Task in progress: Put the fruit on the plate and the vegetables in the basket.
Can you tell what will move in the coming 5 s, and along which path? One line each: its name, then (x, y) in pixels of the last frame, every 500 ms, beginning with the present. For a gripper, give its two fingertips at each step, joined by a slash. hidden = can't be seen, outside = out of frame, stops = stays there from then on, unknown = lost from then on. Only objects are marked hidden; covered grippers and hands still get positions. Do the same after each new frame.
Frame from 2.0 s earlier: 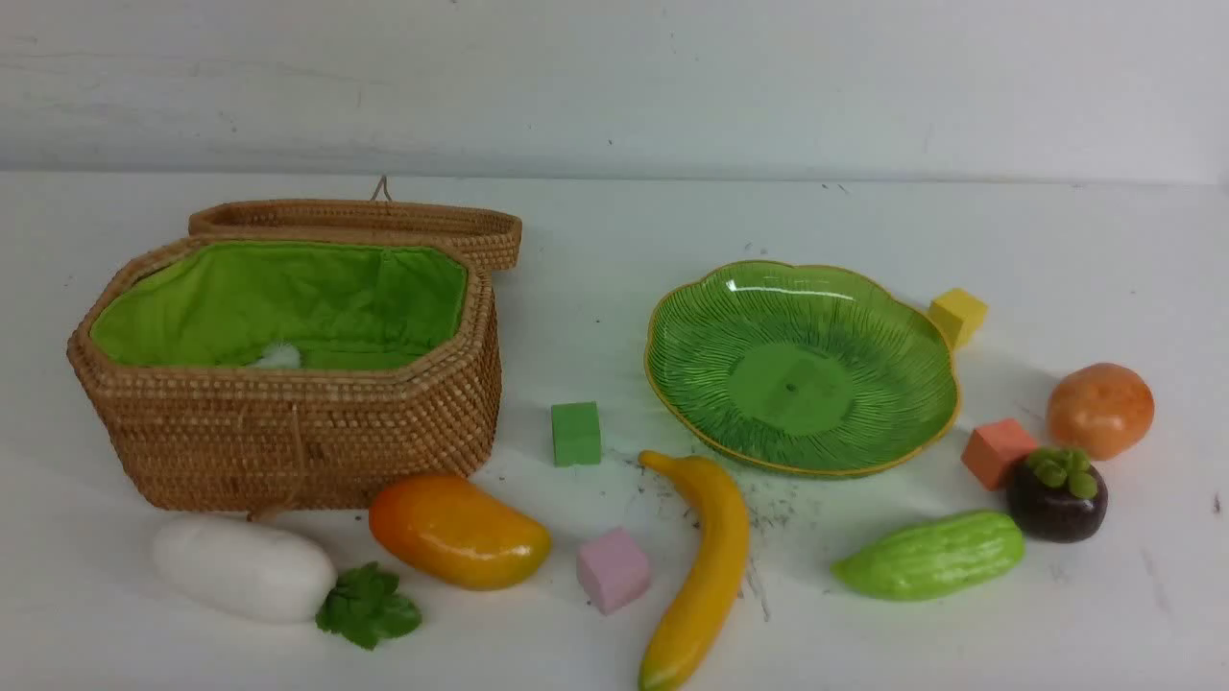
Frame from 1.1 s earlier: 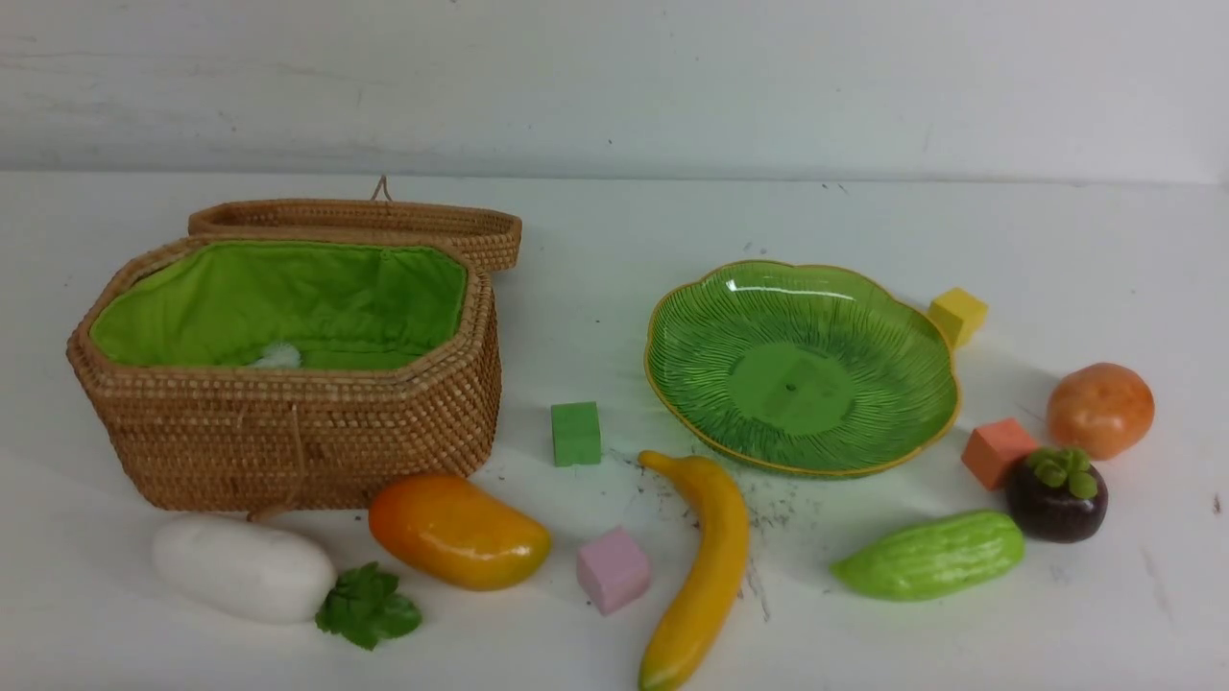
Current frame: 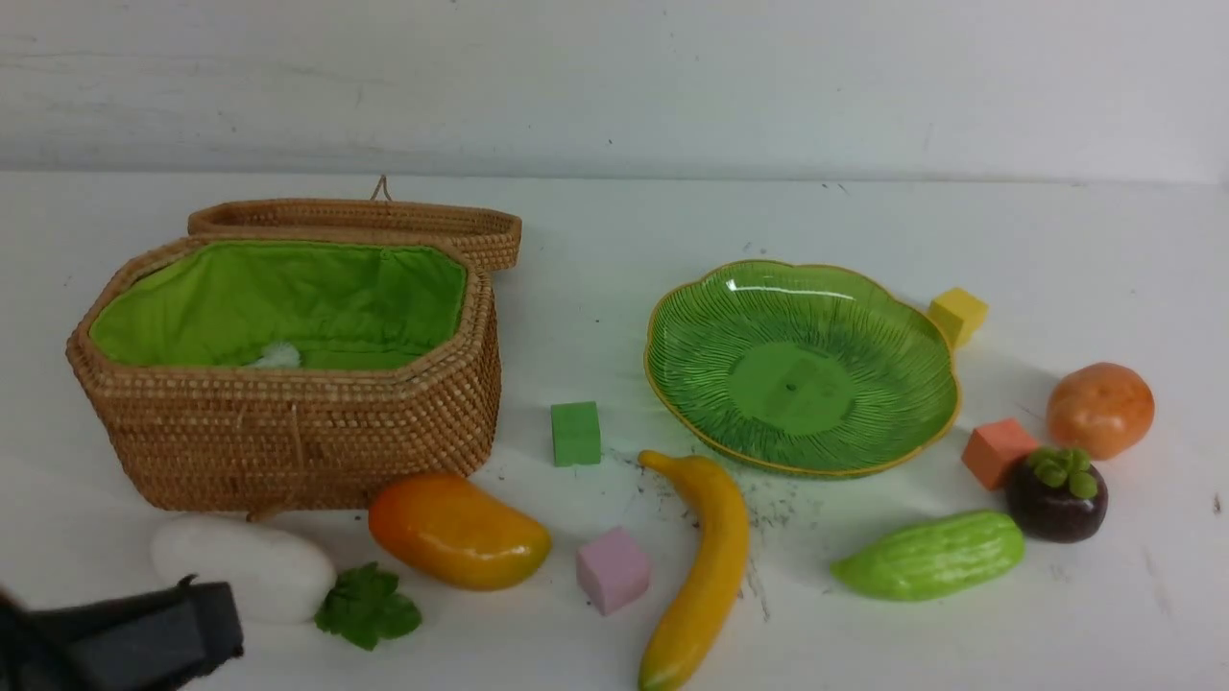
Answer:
white radish with green leaves: (275, 578) (275, 578) (275, 578) (275, 578) (248, 595) (202, 626) (187, 637) (221, 346) (323, 266) hidden hidden
robot's left gripper: (213, 622)/(213, 622) (321, 556)/(321, 556) (231, 619)/(231, 619) (242, 558)/(256, 625) (276, 541)/(255, 637) (244, 611)/outside (224, 629)/outside (200, 295)/(234, 389) (293, 193)/(325, 278) (268, 212)/(325, 309) (287, 313)/(307, 323)

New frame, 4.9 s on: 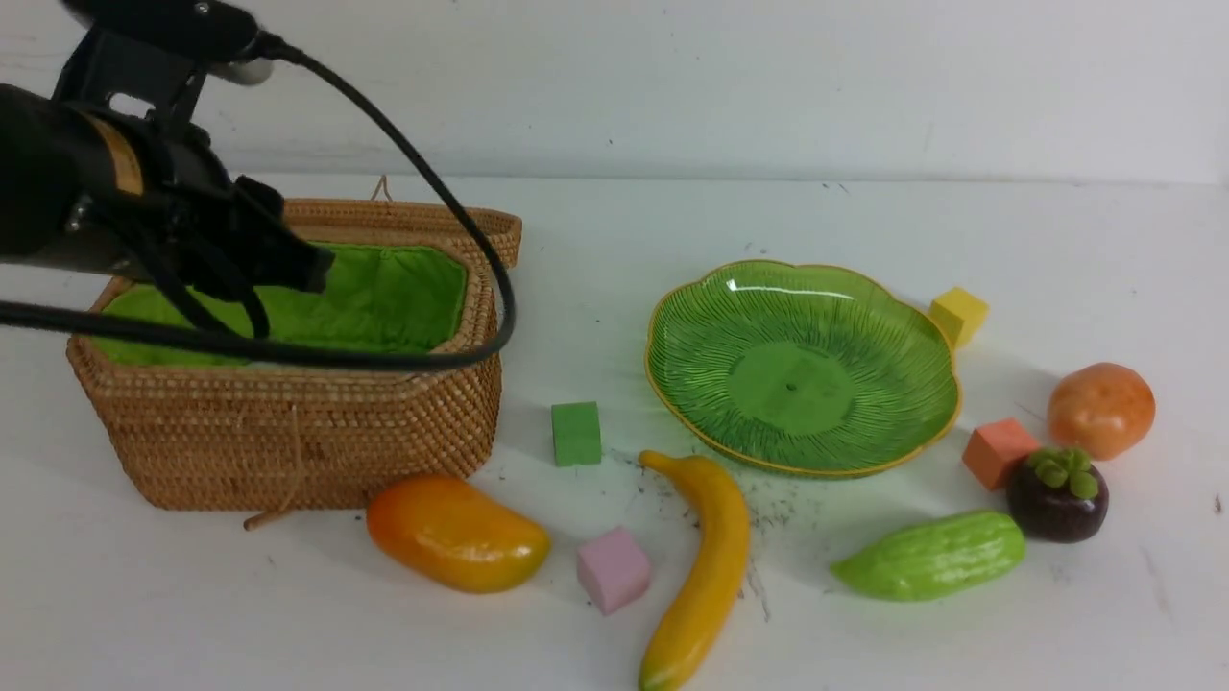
orange-yellow mango: (459, 532) (428, 548) (397, 564) (370, 587) (330, 618) (273, 650) (262, 617) (246, 610) (248, 610) (293, 607) (328, 597)
robot's left gripper: (232, 235)/(287, 254) (487, 594)/(489, 630) (517, 521)/(504, 628) (494, 576)/(481, 633) (490, 582)/(501, 670) (345, 594)/(384, 670) (238, 580)/(289, 679) (222, 578)/(304, 637) (225, 572)/(304, 627) (202, 552)/(302, 588) (259, 617)/(364, 607)

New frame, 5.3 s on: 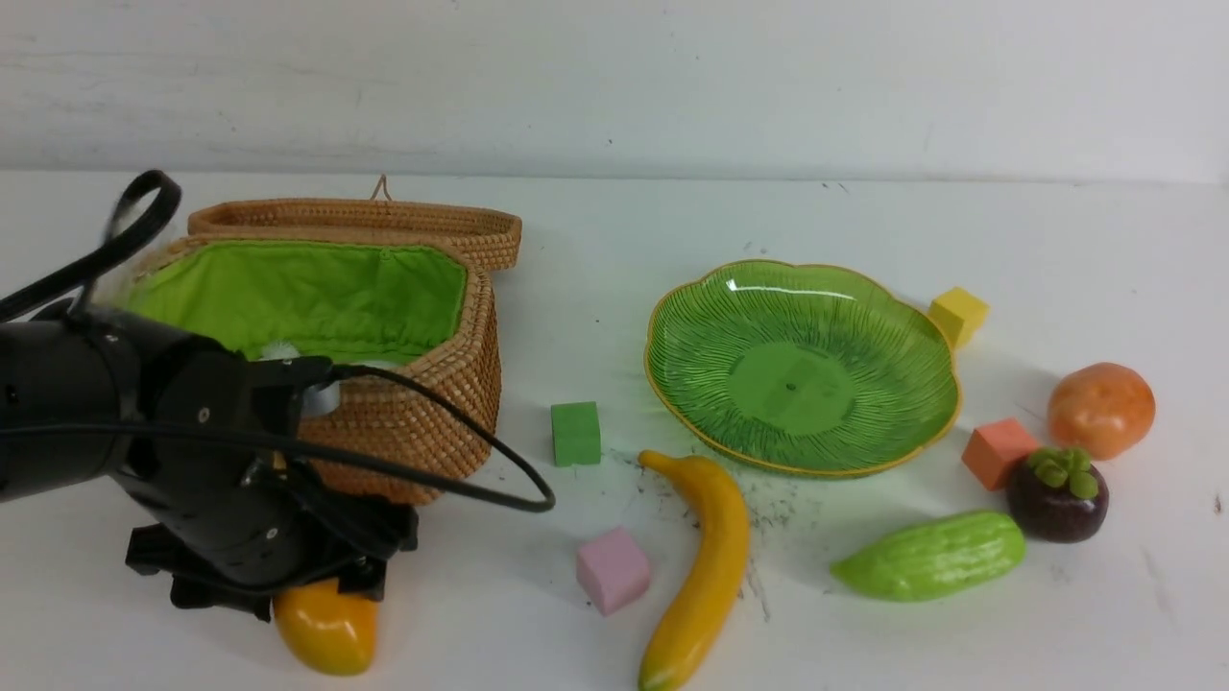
orange-yellow mango: (326, 591) (330, 580) (493, 521) (697, 447) (793, 345) (722, 315) stops
yellow banana: (707, 568) (707, 568) (707, 568) (707, 568) (707, 568) (707, 568) (707, 568) (707, 568) (694, 567) (751, 496) (826, 407)
robot's left gripper: (276, 597)/(378, 587) (291, 617)/(381, 609) (253, 671)/(349, 676) (631, 464)/(710, 518) (748, 347)/(814, 393) (694, 327)/(749, 358) (650, 440)/(650, 440) (684, 543)/(753, 592) (696, 572)/(735, 601) (785, 440)/(824, 479) (832, 348)/(878, 398)

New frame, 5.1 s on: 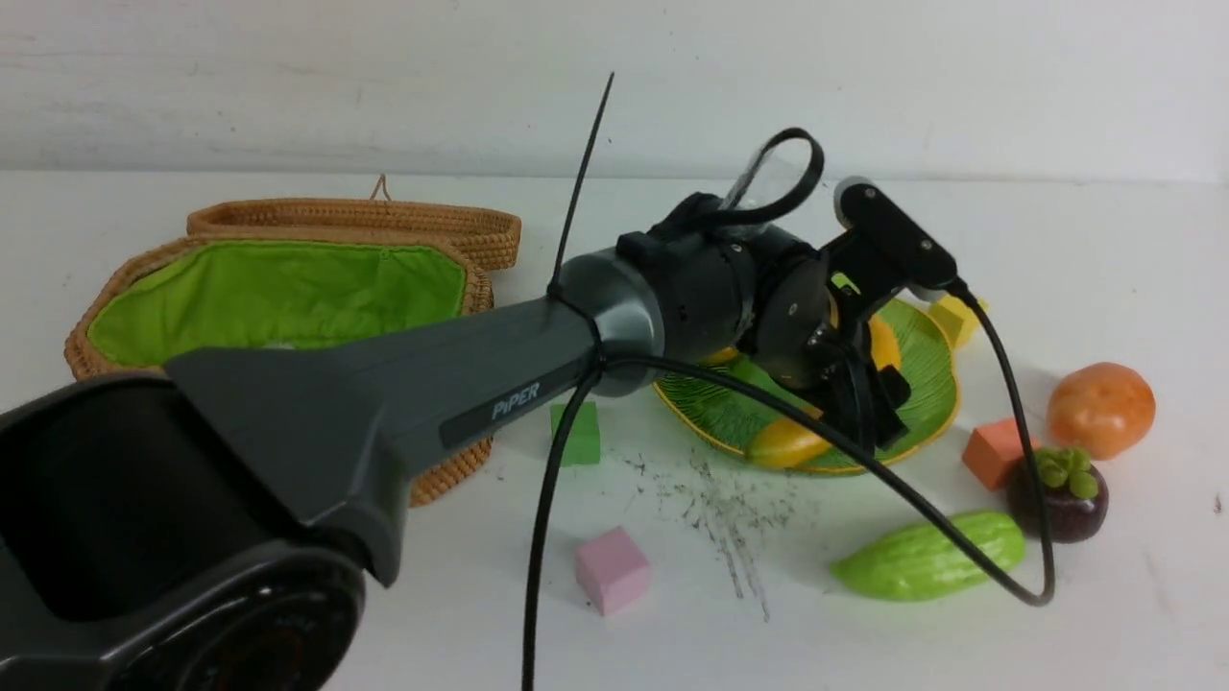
green bitter gourd: (931, 557) (931, 557) (931, 557) (925, 571) (909, 608) (892, 645) (681, 528) (421, 373) (378, 338) stops
robot's left gripper: (824, 344)/(884, 407) (809, 251)/(826, 260) (438, 521)/(438, 521) outside outside outside outside outside (60, 507)/(60, 507) (180, 570)/(180, 570) (214, 573)/(214, 573)
robot's right gripper: outside outside (1053, 575)/(1076, 534) (951, 589)/(967, 536) (942, 612)/(941, 527) outside/(913, 632) (417, 317)/(467, 252) (269, 271)/(337, 184) (630, 214)/(641, 199) (1114, 405)/(1144, 400) (1024, 473)/(1122, 462)

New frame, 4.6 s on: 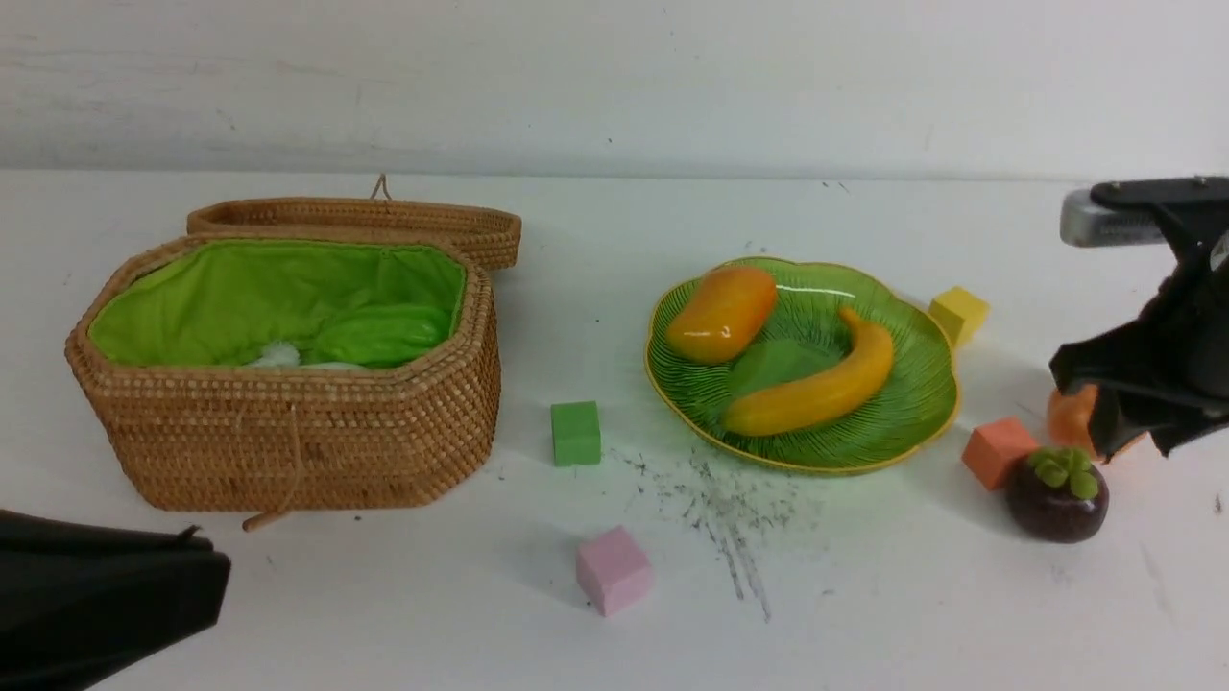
yellow banana: (824, 386) (824, 386) (824, 386) (824, 386) (824, 386) (808, 377) (786, 368) stops
dark purple mangosteen: (1056, 495) (1056, 495) (1062, 495) (1083, 440) (1004, 368) (892, 389) (820, 412) stops
orange-brown potato: (1100, 411) (1100, 411) hidden hidden (1100, 411) (1100, 411) (1100, 411) (1097, 403) (1111, 394) (1115, 395) (1125, 374)
robot's left gripper: (195, 572)/(195, 572) (214, 573)/(214, 573) (216, 568)/(216, 569) (215, 568)/(216, 569) (232, 516)/(233, 517) (244, 467)/(245, 467) (244, 466)/(245, 467) (244, 465)/(246, 467) (265, 487)/(267, 489) (264, 483)/(265, 485) (256, 490)/(258, 493)
robot's right gripper: (1096, 437)/(1153, 432) (1016, 483)/(1110, 471) (1006, 513)/(1086, 494) (1024, 520)/(1108, 508) (937, 302)/(1014, 313) (875, 349)/(952, 364) (1049, 308)/(1101, 313) (1110, 389)/(1210, 428) (1059, 405)/(1135, 439) (1057, 425)/(1125, 453) (1057, 437)/(1125, 459)

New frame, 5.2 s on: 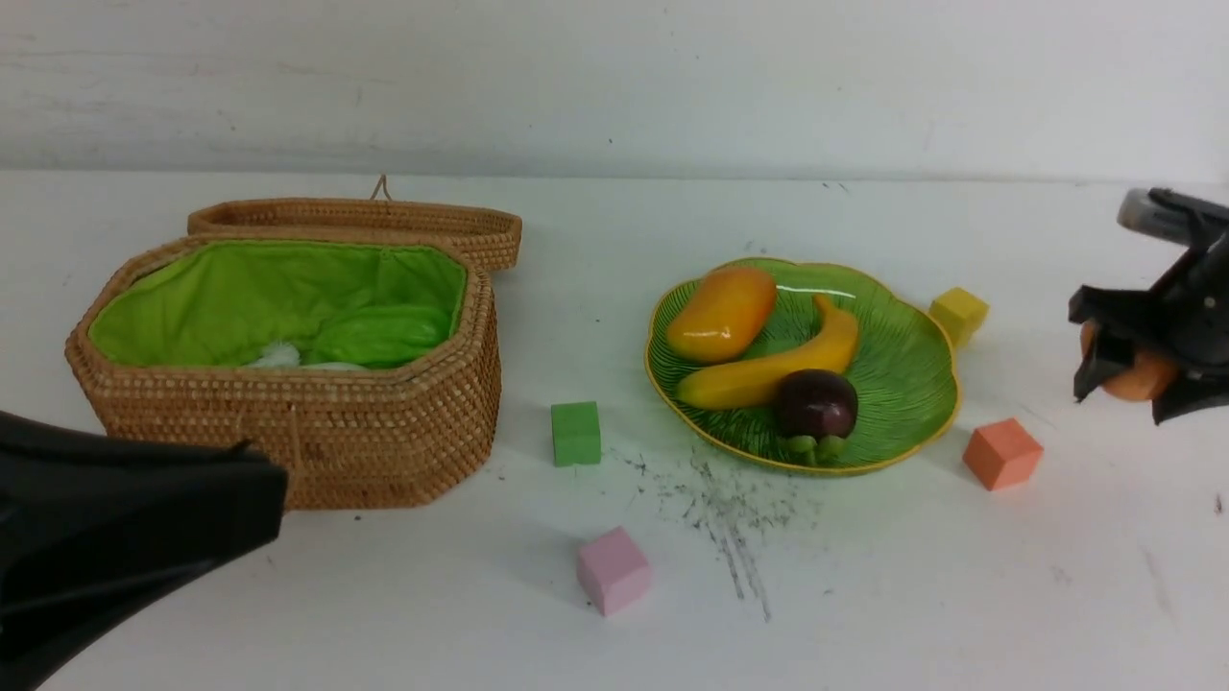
green bitter gourd: (378, 338) (378, 338) (370, 344) (357, 355) stops
orange-brown potato: (1133, 357) (627, 129) (401, 149) (363, 334) (388, 345) stops
robot's left gripper: (255, 489)/(257, 491) (56, 405)/(61, 406) outside outside (52, 526)/(55, 529) (160, 655)/(165, 659) (157, 660)/(164, 667) (157, 660)/(165, 667) (156, 659)/(166, 668) (155, 658)/(167, 669) (41, 604)/(41, 604)
robot's right gripper: (1080, 395)/(1151, 415) (687, 164)/(749, 155) (262, 232)/(330, 185) (456, 205)/(515, 181) (949, 176)/(951, 175) outside outside outside outside stops

